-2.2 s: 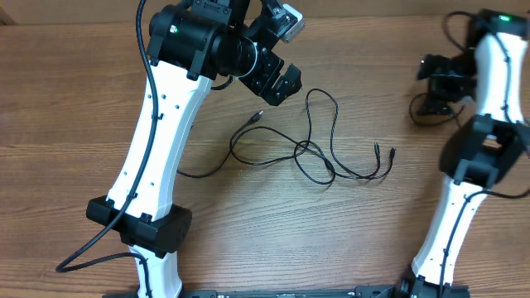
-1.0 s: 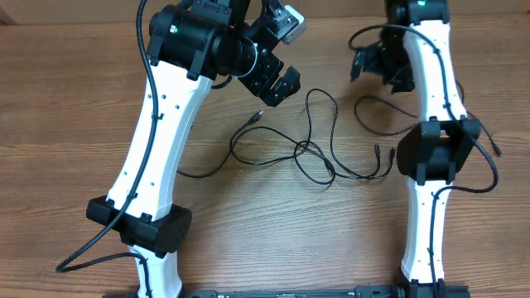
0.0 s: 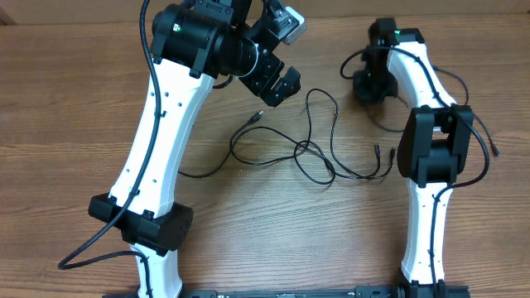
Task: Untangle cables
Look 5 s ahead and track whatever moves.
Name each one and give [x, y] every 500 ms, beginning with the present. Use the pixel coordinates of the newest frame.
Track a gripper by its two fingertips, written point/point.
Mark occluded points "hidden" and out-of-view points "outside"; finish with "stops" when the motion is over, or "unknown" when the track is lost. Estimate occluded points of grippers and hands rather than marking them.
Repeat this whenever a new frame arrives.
short black cable: [431, 110] [465, 61] [481, 63] [493, 79] [505, 94] stops
black USB cable: [311, 139] [311, 139] [311, 139] [311, 139] [311, 139] [311, 139] [311, 139] [311, 139] [311, 139] [311, 139] [298, 75]
knotted black cable: [283, 156] [283, 156] [283, 156] [283, 156] [283, 156] [283, 156] [283, 156] [283, 156] [283, 156] [283, 156] [261, 124]
robot's left gripper: [265, 59]/[298, 89] [264, 56]/[296, 86] [263, 46]/[297, 77] [267, 39]/[299, 67] [268, 42]/[300, 70] [267, 44]/[299, 72] [267, 44]/[300, 73] [260, 41]/[295, 68] [168, 6]/[216, 4] [153, 19]/[199, 14] [150, 19]/[196, 15]
robot's right gripper: [366, 100]/[366, 100] outside outside outside [516, 74]/[516, 74] [477, 72]/[504, 87] [501, 20]/outside [361, 40]/[395, 47] [284, 82]/[317, 92] [295, 105]/[304, 107] [305, 15]/[305, 15]

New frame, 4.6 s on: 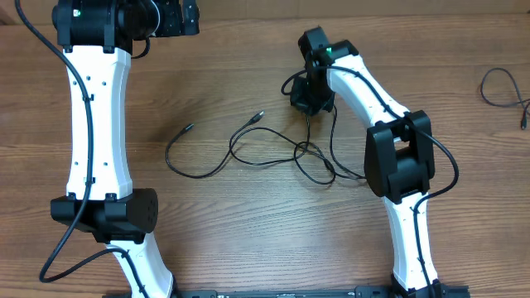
black USB cable: [311, 139] [295, 60] [333, 62] [439, 68] [495, 148] [512, 173] [503, 163] [495, 151] [491, 144] [497, 152] [502, 155]
knotted black cable: [283, 156] [255, 116] [265, 94] stops
robot's left gripper: [153, 20]/[199, 15] [149, 17]/[195, 14] [158, 15]/[203, 19] [159, 17]/[204, 22] [159, 25]/[204, 29] [160, 28]/[204, 32] [161, 32]/[205, 35] [162, 34]/[206, 37] [163, 35]/[206, 38] [164, 35]/[208, 38] [169, 34]/[211, 37]
robot's right gripper: [300, 109]/[301, 109] outside outside outside outside outside outside outside outside outside outside

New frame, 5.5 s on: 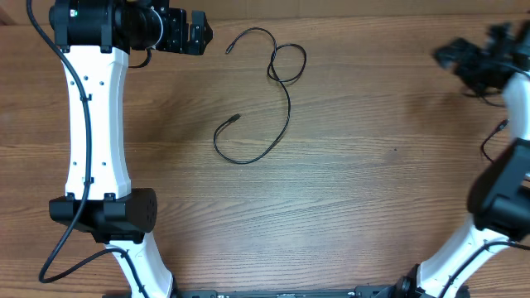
knotted black cable: [265, 94] [265, 94] [267, 96] [267, 97] [273, 96] [277, 96] [277, 96] [277, 96] [277, 96] [279, 95] [283, 87]
robot's left gripper: [169, 33]/[211, 36] [169, 30]/[211, 33] [169, 31]/[212, 36] [216, 44]/[244, 45] [264, 51]/[289, 55] [252, 41]/[288, 52] [276, 73]/[310, 81] [278, 84]/[308, 84] [282, 89]/[297, 76] [290, 85]/[290, 85] [298, 42]/[298, 42]
robot's right gripper: [431, 53]/[457, 71] [283, 76]/[311, 78] [294, 99]/[294, 99] [292, 105]/[292, 105] [297, 48]/[297, 48] [328, 53]/[328, 53] [404, 42]/[406, 43] [404, 51]/[406, 52] [406, 57]/[407, 58] [408, 59]/[409, 59] [408, 61]/[409, 61]

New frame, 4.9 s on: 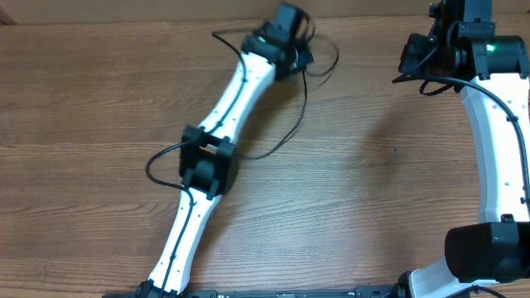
knotted black cable: [287, 93] [265, 62] [267, 64] [269, 65] [269, 65] [288, 70] [334, 83] [374, 93] [344, 75] [345, 66] [346, 68]
robot's left gripper: [302, 57]/[302, 57] [277, 13]/[277, 13] [279, 15]/[279, 15] [281, 17]/[281, 17] [282, 18]/[282, 18] [287, 20]/[287, 20] [282, 23]/[282, 23] [238, 25]/[238, 25] [262, 41]/[286, 45] [281, 12]/[311, 20] [295, 18]/[325, 22]
robot's right gripper: [408, 61]/[409, 61] [403, 57]/[404, 57] [343, 17]/[361, 14] [310, 25]/[316, 24] [315, 17]/[343, 13] [331, 15]/[335, 14] [364, 28]/[364, 28] [418, 32]/[418, 32] [379, 4]/[379, 4] outside outside

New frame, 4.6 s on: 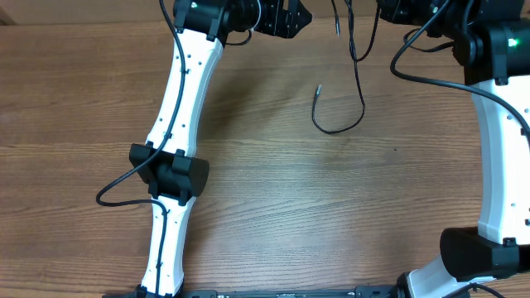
knotted black cable: [348, 65] [346, 69] [346, 71] [348, 73] [349, 74] [365, 72] [385, 68] [379, 60] [340, 56] [330, 56] [313, 56]
robot's left gripper: [281, 13]/[311, 18] [300, 24]/[330, 27] [313, 7]/[337, 9] [306, 8]/[326, 7] [338, 4]/[339, 4] [281, 2]/[281, 2] outside [253, 5]/[256, 5] [307, 9]/[327, 16] [304, 7]/[324, 14] [311, 8]/[311, 8]
robot's right gripper: outside outside outside outside outside [385, 2]/[385, 2] [428, 10]/[428, 10] outside outside outside outside

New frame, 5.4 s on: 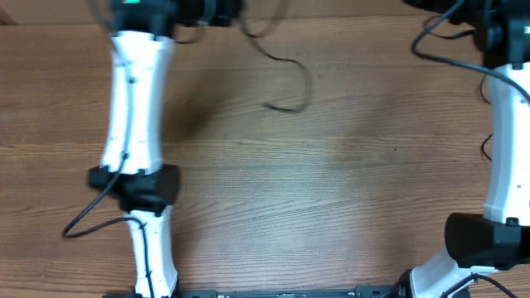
knotted black cable: [277, 54] [182, 46] [285, 41] [242, 62] [234, 40] [247, 54] [252, 54] [263, 59] [288, 60] [308, 59] [304, 63]
robot's left gripper: [240, 6]/[240, 6] outside outside outside outside outside outside outside outside outside [255, 13]/[279, 3]
robot's right gripper: outside outside [261, 10]/outside [259, 10]/outside [252, 13]/outside [227, 28]/[252, 4] [275, 8]/[275, 8] [293, 9]/[293, 9] [290, 5]/[290, 4] outside outside

